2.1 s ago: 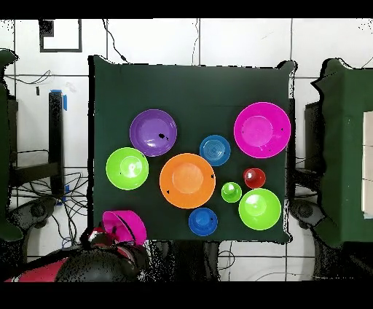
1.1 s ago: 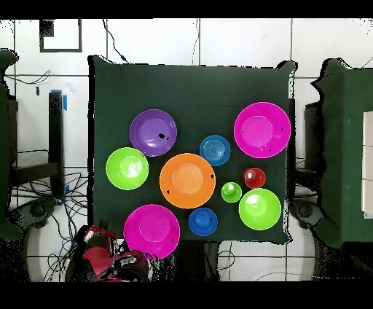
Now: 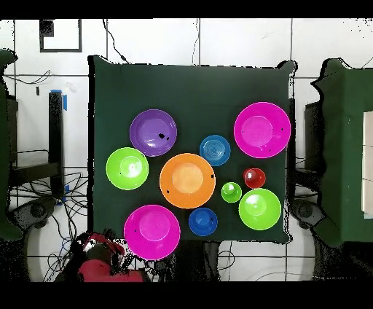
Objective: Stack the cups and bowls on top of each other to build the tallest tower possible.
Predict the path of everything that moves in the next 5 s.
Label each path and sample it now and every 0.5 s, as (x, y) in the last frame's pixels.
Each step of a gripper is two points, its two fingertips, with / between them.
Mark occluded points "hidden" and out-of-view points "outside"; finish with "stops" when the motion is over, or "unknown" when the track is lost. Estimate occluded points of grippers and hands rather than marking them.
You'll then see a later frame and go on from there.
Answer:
gripper: (113, 230)/(113, 230) (115, 218)/(128, 224) (132, 210)/(144, 216) (139, 204)/(151, 208) (136, 199)/(148, 203) (123, 192)/(135, 194) (119, 191)/(130, 193) (122, 192)/(134, 194) (124, 185)/(136, 187) (127, 185)/(140, 188) (129, 190)/(141, 193)

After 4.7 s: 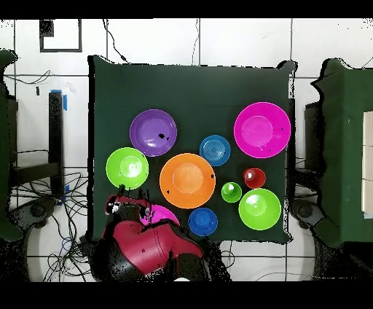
gripper: (127, 186)/(140, 188) (131, 192)/(143, 196) (137, 189)/(148, 194) (137, 189)/(148, 194) (132, 193)/(142, 197) (133, 196)/(142, 201) (139, 199)/(139, 199) (140, 199)/(141, 199) (136, 196)/(145, 201) (136, 196)/(146, 201) (141, 204)/(151, 209)

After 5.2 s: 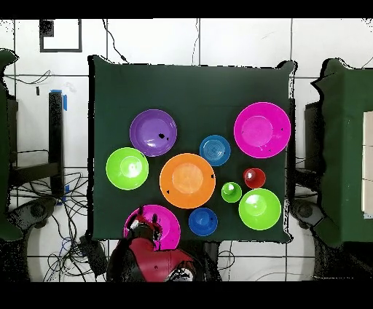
gripper: (145, 208)/(155, 214) (148, 210)/(158, 216) (146, 211)/(155, 217) (141, 213)/(150, 219) (137, 214)/(147, 220) (135, 217)/(145, 223) (134, 222)/(143, 227) (129, 225)/(138, 230) (128, 221)/(137, 226) (129, 221)/(138, 226) (129, 217)/(138, 223)

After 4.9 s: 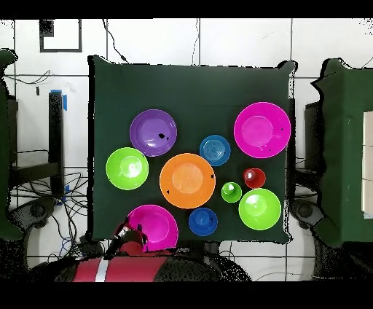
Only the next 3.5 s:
large pink bowl: (150, 231) (145, 230) (141, 228) stops
gripper: (130, 219)/(139, 224) (128, 215)/(136, 220) (125, 213)/(133, 219) (123, 209)/(132, 214) (121, 205)/(131, 210) (120, 204)/(130, 209) (118, 201)/(128, 206) (113, 202)/(123, 207)

